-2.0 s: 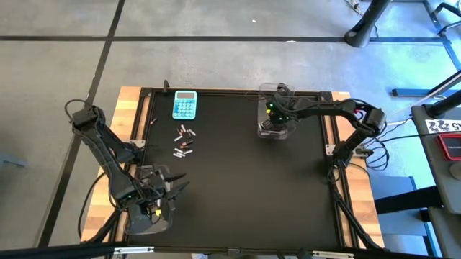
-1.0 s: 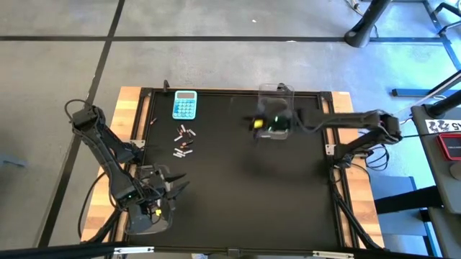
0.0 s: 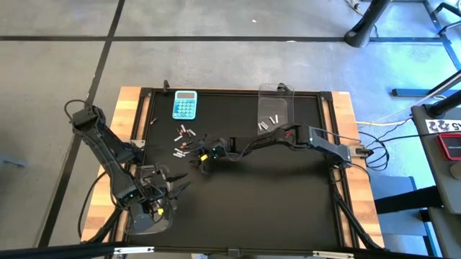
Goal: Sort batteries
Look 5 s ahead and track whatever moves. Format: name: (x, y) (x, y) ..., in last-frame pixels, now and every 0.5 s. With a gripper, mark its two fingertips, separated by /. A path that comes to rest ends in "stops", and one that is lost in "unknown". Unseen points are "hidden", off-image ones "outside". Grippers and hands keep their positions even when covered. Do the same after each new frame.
silver battery: (188, 152) (189, 152) (188, 150) (202, 149) (234, 162) hidden hidden hidden (287, 112) stops
left gripper: (188, 173)/(192, 181) (188, 173)/(191, 181) (188, 173)/(192, 181) (187, 176)/(189, 184) (186, 178)/(188, 186) (187, 176)/(189, 183) (188, 173)/(191, 181) (187, 174)/(191, 182) (187, 174)/(191, 182) (194, 169)/(198, 176) (186, 147)/(189, 157)
right gripper: (185, 154)/(188, 145) (187, 154)/(185, 147) (187, 152)/(188, 147) (201, 151)/(202, 147) (233, 164)/(234, 160) (258, 144)/(260, 140) (271, 119)/(274, 115) (273, 119)/(278, 113) (260, 131)/(263, 122) (234, 166)/(235, 162) (232, 198)/(232, 195)

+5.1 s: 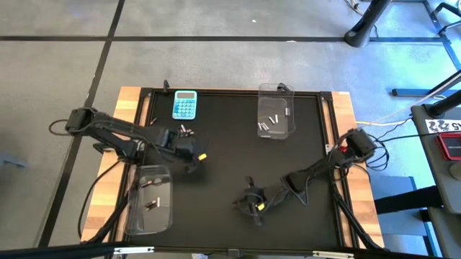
left gripper: (183, 142)/(187, 153) (181, 142)/(186, 150) (182, 139)/(187, 147) (184, 139)/(187, 146) (185, 140)/(187, 145) (184, 140)/(186, 144) (179, 140)/(181, 144) (168, 161)/(169, 165) (156, 183)/(157, 187) (152, 189)/(153, 194) (148, 189)/(150, 196)

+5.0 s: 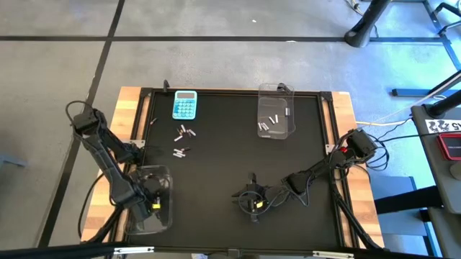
silver battery: (178, 138) (178, 138) hidden hidden hidden hidden hidden hidden (219, 183) stops
left gripper: (148, 189)/(150, 196) (148, 182)/(150, 190) (159, 163)/(163, 170) (171, 143)/(176, 150) (176, 135)/(180, 141) (176, 136)/(180, 141) (180, 140)/(183, 144) (200, 161)/(201, 165) (220, 181)/(220, 186) (223, 185)/(223, 189) (223, 182)/(223, 190)
right gripper: (232, 202)/(231, 195) (232, 200)/(231, 193) (232, 200)/(231, 193) (231, 199)/(231, 192) (231, 199)/(230, 192) (231, 199)/(230, 192) (231, 199)/(230, 191) (230, 197)/(229, 187) (230, 195)/(227, 183) (220, 191)/(219, 180) (220, 187)/(219, 181)

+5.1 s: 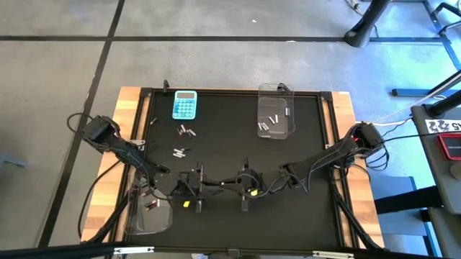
silver battery: (220, 183) (246, 137) hidden hidden (278, 119) stops
left gripper: (223, 181)/(223, 190) (225, 178)/(225, 186) (225, 178)/(225, 186) (224, 175)/(225, 183) (223, 163)/(224, 170) (175, 127)/(180, 133) (165, 123)/(170, 129) (154, 119)/(160, 125) stops
right gripper: (220, 186)/(219, 181) (250, 136)/(251, 132) (270, 121)/(273, 118) (272, 122)/(276, 118) (267, 118)/(273, 112) (252, 165)/(254, 157) (251, 180)/(252, 172) (250, 195)/(250, 186) (250, 201)/(249, 192) stops

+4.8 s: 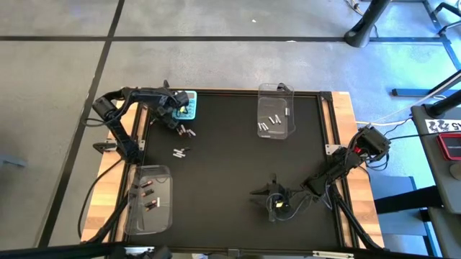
black and copper battery: (153, 121) (155, 127) (158, 133) (158, 134) (160, 135) (161, 135) (161, 135) hidden hidden hidden hidden
left gripper: (151, 118)/(156, 124) (153, 123)/(158, 129) (156, 129)/(161, 136) (156, 131)/(162, 137) (157, 132)/(163, 137) (159, 132)/(163, 137) (160, 133)/(163, 137) (169, 132)/(171, 136) (156, 187)/(157, 191) (154, 187)/(155, 193) (152, 188)/(154, 195)

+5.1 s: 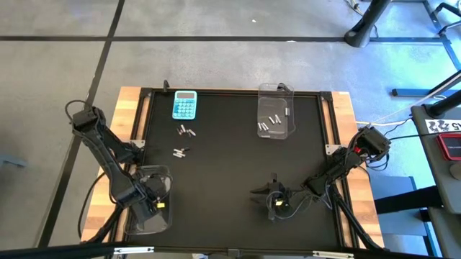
black and copper battery: (186, 149) (186, 149) (186, 149) (186, 149) (186, 149) (189, 148) (198, 152) (211, 162) hidden hidden hidden
left gripper: (151, 188)/(153, 196) (163, 175)/(165, 182) (174, 163)/(176, 169) (178, 161)/(180, 167) (180, 163)/(181, 169) stops
right gripper: (250, 199)/(249, 191) (238, 192)/(237, 184) (226, 186)/(226, 176) (190, 162)/(192, 153) (183, 153)/(184, 146) (187, 150)/(188, 146) (197, 155)/(198, 150) (226, 154)/(228, 150) (268, 131)/(270, 127) (272, 124)/(274, 121) (272, 126)/(276, 120)

